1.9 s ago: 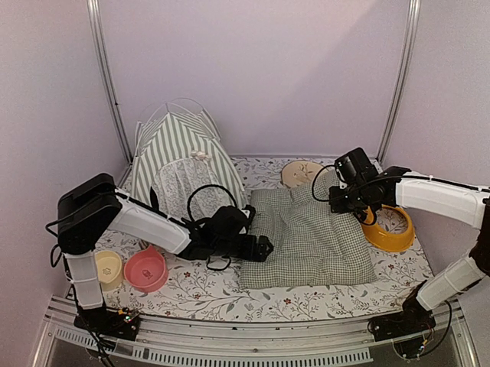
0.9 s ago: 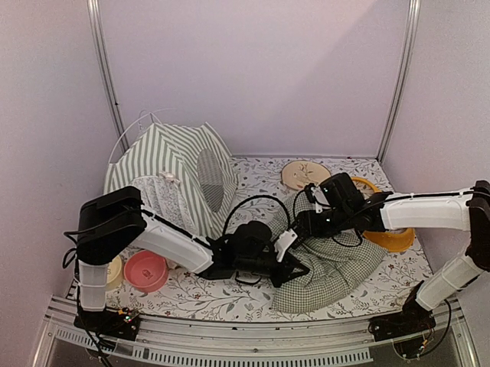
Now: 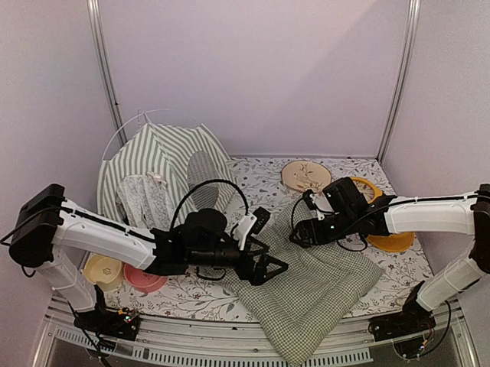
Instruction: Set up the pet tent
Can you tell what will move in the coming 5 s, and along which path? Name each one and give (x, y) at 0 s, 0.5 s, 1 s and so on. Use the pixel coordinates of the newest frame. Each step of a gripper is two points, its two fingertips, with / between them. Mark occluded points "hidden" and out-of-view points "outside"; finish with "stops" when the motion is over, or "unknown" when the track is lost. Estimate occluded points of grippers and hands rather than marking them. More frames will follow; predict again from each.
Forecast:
green striped pet tent: (165, 186) (165, 186) (165, 186) (165, 186) (165, 186) (165, 186) (165, 186) (166, 186) (191, 187) (196, 185) (202, 184)
green checkered cushion: (301, 281) (301, 281) (302, 281) (319, 280) (319, 280) (315, 281) (316, 271) (319, 254) (328, 245) (332, 244) (335, 243)
robot's left gripper: (268, 249)/(287, 266) (220, 271)/(243, 283) (225, 280)/(241, 287) (277, 249)/(278, 249) (285, 245)/(286, 245) (289, 239)/(290, 239) (256, 209)/(280, 211) (178, 237)/(203, 236) (240, 210)/(266, 210) (246, 205)/(272, 208) (221, 233)/(251, 232)
robot's right gripper: (289, 240)/(310, 235) (291, 240)/(311, 234) (293, 240)/(312, 234) (282, 251)/(300, 243) (278, 255)/(297, 248) (281, 257)/(296, 251) (298, 244)/(299, 243) (309, 223)/(311, 223) (323, 210)/(325, 210) (330, 208)/(332, 207) (328, 209)/(330, 209)

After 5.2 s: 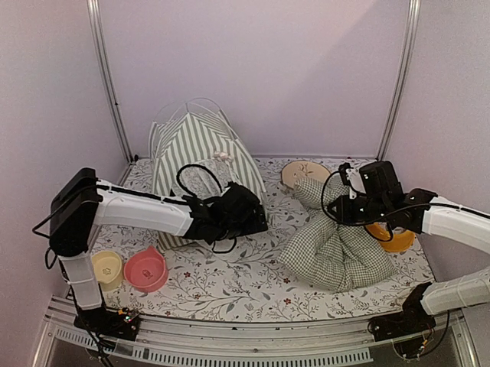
green striped pet tent: (204, 183) (204, 183) (205, 183) (208, 183) (213, 180) (214, 179) (206, 180) (199, 180) (196, 180) (199, 179) (202, 177)
green checkered cushion: (336, 242) (338, 239) (325, 245) (303, 245) (260, 231) (232, 221) (232, 220) (232, 219) (232, 219) (234, 222) (235, 224)
robot's left gripper: (233, 225)/(263, 218) (221, 245)/(247, 235) (237, 228)/(237, 228) (268, 144)/(268, 144) (282, 131)/(282, 131) (280, 125)/(280, 125) (288, 163)/(288, 163) (226, 177)/(250, 178) (150, 126)/(172, 115) (161, 145)/(180, 137) (182, 175)/(184, 175)
robot's right gripper: (329, 208)/(331, 208) (333, 204)/(335, 204) (328, 215)/(330, 214) (280, 233)/(281, 232) (230, 200)/(230, 199) (229, 190)/(231, 190) (227, 184)/(228, 184) (228, 195)/(230, 195) (226, 196)/(227, 196) (221, 200)/(222, 200) (216, 201)/(217, 201)

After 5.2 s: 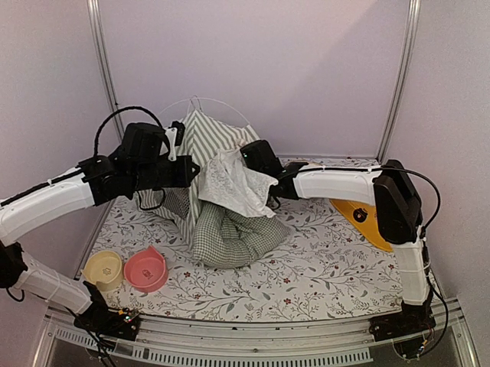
green striped pet tent: (204, 177) (217, 183) (222, 188) (228, 191) (237, 193) (247, 195) (248, 196) (245, 197) (244, 198) (245, 196) (246, 194)
green checkered cushion: (236, 225) (244, 222) (254, 222) (259, 227) (260, 231) (262, 236) (260, 230) (257, 222) (255, 214) stops
robot's left gripper: (199, 170)/(199, 170) (212, 181)/(212, 181) (214, 182)/(215, 182) (214, 182)/(214, 182) (217, 185)/(218, 185) (220, 183)/(220, 183) (222, 183)/(223, 183) (228, 188)/(229, 188) (231, 193)/(231, 193) (224, 185)/(224, 185) (226, 186)/(226, 186)
robot's right gripper: (209, 198)/(210, 198) (230, 191)/(232, 191) (235, 182)/(245, 184) (243, 192)/(267, 192) (261, 225)/(280, 216) (282, 257)/(302, 242) (288, 277)/(306, 266) (282, 213)/(283, 213) (283, 201)/(288, 201) (280, 190)/(299, 187) (243, 233)/(249, 230)

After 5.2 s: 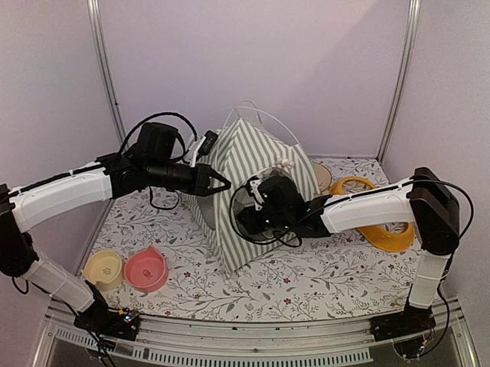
green striped pet tent: (247, 193) (244, 191) (241, 189) (240, 189) (240, 186) (241, 185) (241, 184) (235, 186) (231, 188) (236, 187) (235, 187)
green checkered cushion: (252, 212) (255, 208) (257, 204) (256, 203) (255, 201) (255, 200) (255, 200) (248, 202) stops
robot's left gripper: (230, 186)/(230, 186) (215, 177)/(216, 177) (216, 177)/(216, 177) (226, 181)/(226, 181) (205, 172)/(206, 172) (206, 167)/(206, 166) (203, 169)/(204, 169) (206, 173)/(206, 173) (198, 174)/(198, 174) (210, 176)/(210, 176) (220, 176)/(221, 176)
robot's right gripper: (239, 217)/(246, 215) (243, 216)/(262, 208) (294, 214)/(312, 211) (276, 204)/(276, 204) (280, 216)/(285, 215) (266, 201)/(286, 197) (260, 193)/(280, 190) (260, 200)/(266, 200) (259, 222)/(260, 221) (272, 214)/(291, 210) (248, 187)/(266, 189)

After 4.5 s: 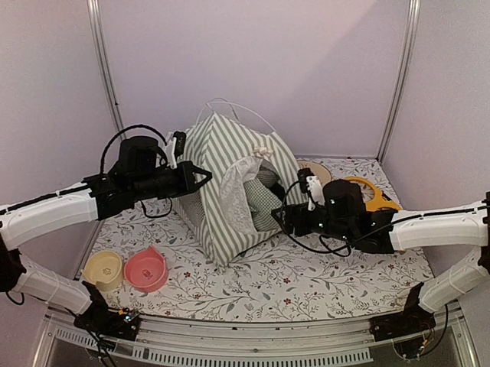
green striped pet tent: (236, 187) (235, 187) (231, 185) (230, 181) (230, 181) (226, 183) (222, 183) (222, 182) (222, 182) (223, 181) (229, 178)
green checkered cushion: (250, 203) (247, 204) (240, 203) (237, 199) (237, 199) (236, 202) (234, 199) (239, 197) (236, 198) (234, 199) (238, 196)
robot's left gripper: (210, 176)/(210, 176) (220, 176)/(221, 176) (219, 172)/(219, 172) (212, 167)/(212, 166) (208, 165)/(208, 165) (219, 174)/(220, 174) (210, 172)/(210, 172) (209, 170)/(209, 170) (214, 171)/(215, 171) (218, 169)/(218, 169) (208, 169)/(208, 168)
robot's right gripper: (272, 214)/(291, 210) (248, 187)/(266, 189) (251, 182)/(270, 191) (243, 188)/(243, 188) (252, 216)/(253, 216) (263, 172)/(263, 172) (261, 174)/(283, 172) (280, 209)/(300, 209) (259, 188)/(276, 188) (256, 190)/(259, 190) (262, 193)/(284, 190)

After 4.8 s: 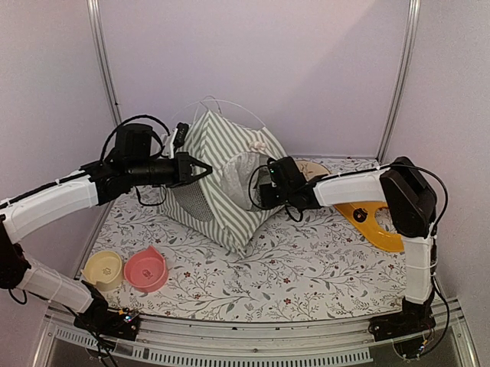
green striped pet tent: (224, 179) (235, 177) (236, 181) (234, 182) (232, 181) (226, 179) (219, 177) (216, 175) (217, 175) (225, 170) (259, 153)
green checkered cushion: (233, 196) (245, 195) (248, 198) (246, 199) (244, 199) (237, 196) (230, 192) (226, 190) (226, 191) (233, 191) (263, 180)
robot's left gripper: (210, 170)/(210, 169) (206, 165)/(206, 165) (207, 169)/(207, 169) (208, 169)/(208, 168) (207, 169)/(208, 169) (198, 165)/(198, 165) (185, 157)/(185, 157) (188, 159)/(189, 159) (190, 159)/(190, 159) (190, 155)/(190, 155) (198, 146)/(198, 147)
robot's right gripper: (264, 193)/(282, 191) (264, 186)/(287, 184) (261, 163)/(275, 162) (268, 193)/(268, 193) (265, 205)/(278, 202) (253, 190)/(272, 186) (249, 262)/(257, 245) (234, 191)/(253, 181) (221, 189)/(241, 187) (239, 182)/(239, 182) (252, 192)/(252, 192)

